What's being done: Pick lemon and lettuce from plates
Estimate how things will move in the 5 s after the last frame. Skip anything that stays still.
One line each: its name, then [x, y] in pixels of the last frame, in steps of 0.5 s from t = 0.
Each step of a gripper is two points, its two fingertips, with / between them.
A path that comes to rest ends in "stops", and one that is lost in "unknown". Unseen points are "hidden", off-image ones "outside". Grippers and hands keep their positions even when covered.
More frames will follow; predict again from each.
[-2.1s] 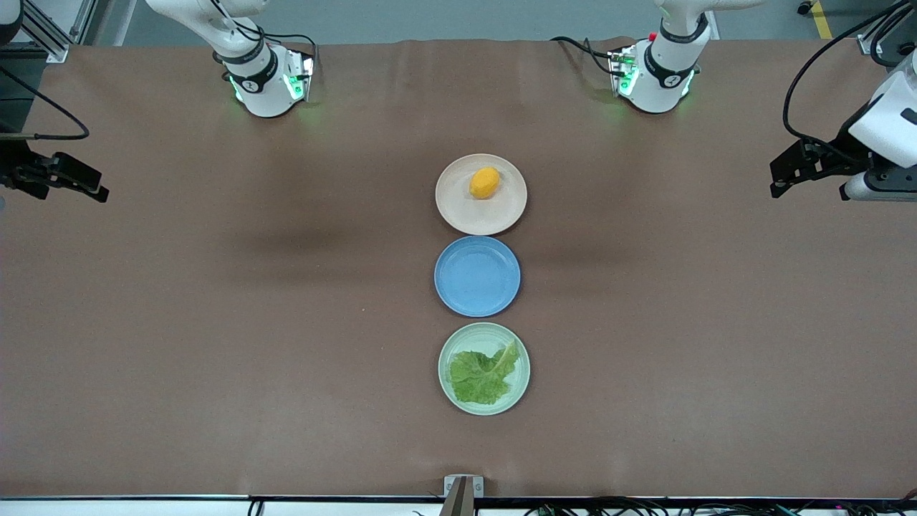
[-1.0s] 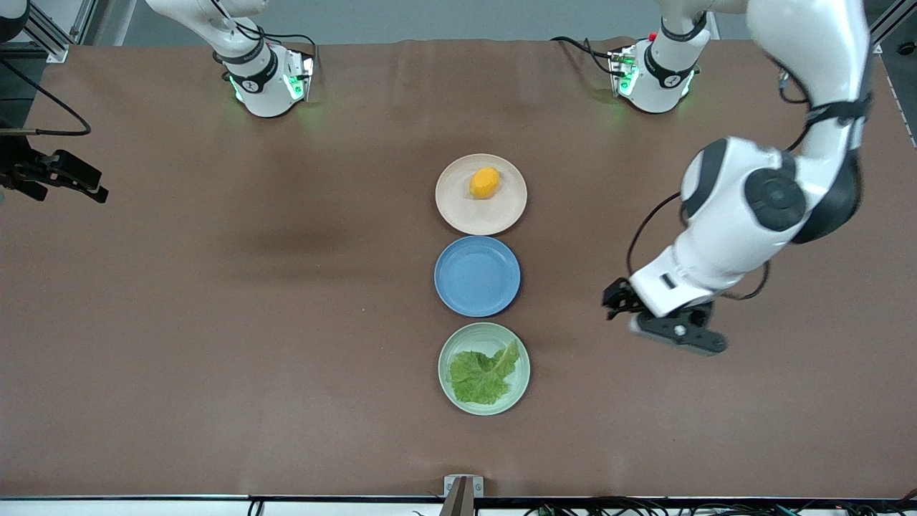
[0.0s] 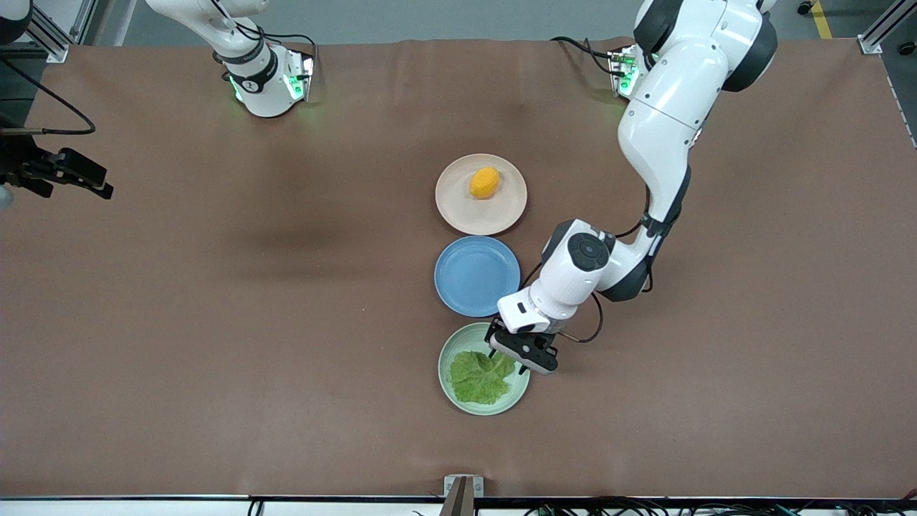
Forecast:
green lettuce leaf: [483, 374] [483, 374] [498, 382] [514, 390] [536, 394] [625, 356] [661, 338] [663, 336] stops
robot's left gripper: [490, 356]/[519, 372] [486, 355]/[507, 368] [493, 359]/[503, 366] [500, 373]/[502, 374] [559, 372]/[562, 373] [651, 331]/[654, 331] [681, 315]/[684, 316] [678, 316]/[693, 319] [706, 308]/[758, 316] [768, 292]/[835, 297] [799, 198]/[871, 201]
robot's right gripper: [53, 193]/[109, 194] [56, 193]/[112, 194] [60, 193]/[115, 194] [60, 194]/[116, 192] [56, 194]/[112, 192] [58, 210]/[113, 209] [104, 213]/[158, 215] [223, 193]/[267, 212] [379, 164]/[412, 187] [440, 157]/[468, 180] [463, 170]/[490, 193]

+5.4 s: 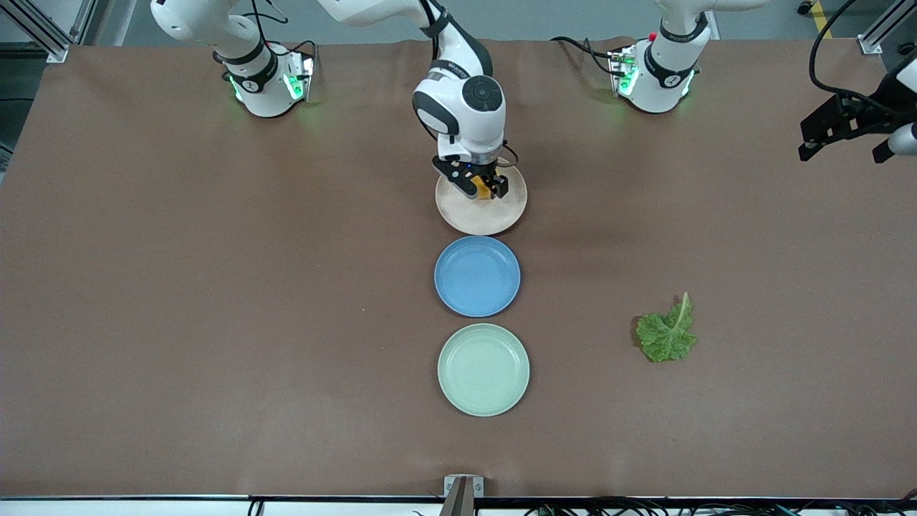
yellow lemon: [484, 182] [484, 182] [483, 192] [431, 236] [338, 267] [308, 277] [283, 285] [259, 293] [256, 301] stops
robot's left gripper: [804, 156]/[873, 157] [798, 161]/[865, 163] [790, 166]/[856, 169] [817, 110]/[890, 111] [823, 122]/[897, 125] [802, 158]/[872, 163] [795, 158]/[863, 162] [791, 153]/[857, 156] [790, 152]/[857, 155] [787, 157]/[853, 161] [785, 158]/[851, 162]
robot's right gripper: [467, 172]/[493, 194] [470, 169]/[495, 188] [473, 186]/[490, 199] [421, 233]/[442, 244] [323, 264]/[347, 270] [267, 280]/[291, 281] [247, 286]/[271, 285] [244, 294]/[268, 294] [242, 304]/[266, 304] [231, 309]/[269, 309] [177, 290]/[221, 291]

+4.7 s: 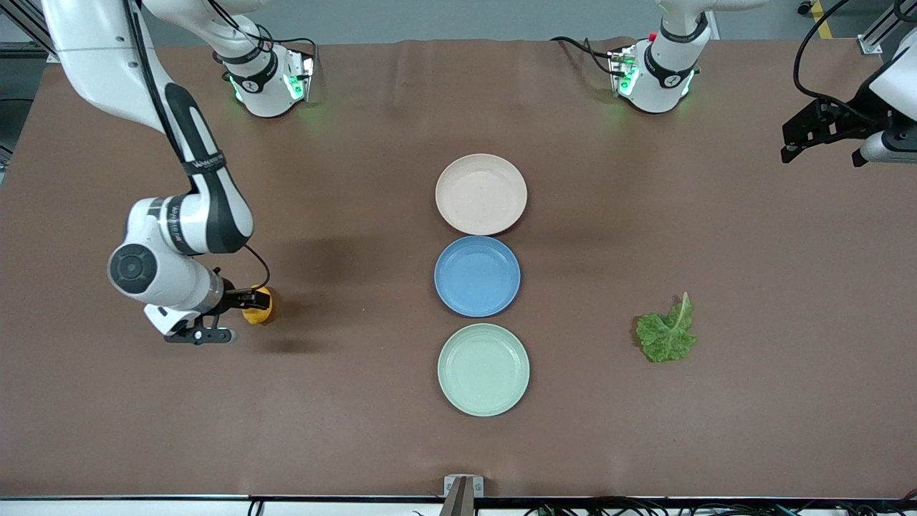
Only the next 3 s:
robot's right gripper: [223, 306]/[262, 305] [148, 280]/[195, 281] [84, 272]/[136, 273] [70, 265]/[123, 267] [71, 258]/[124, 260] [65, 240]/[118, 241] [48, 224]/[103, 225]

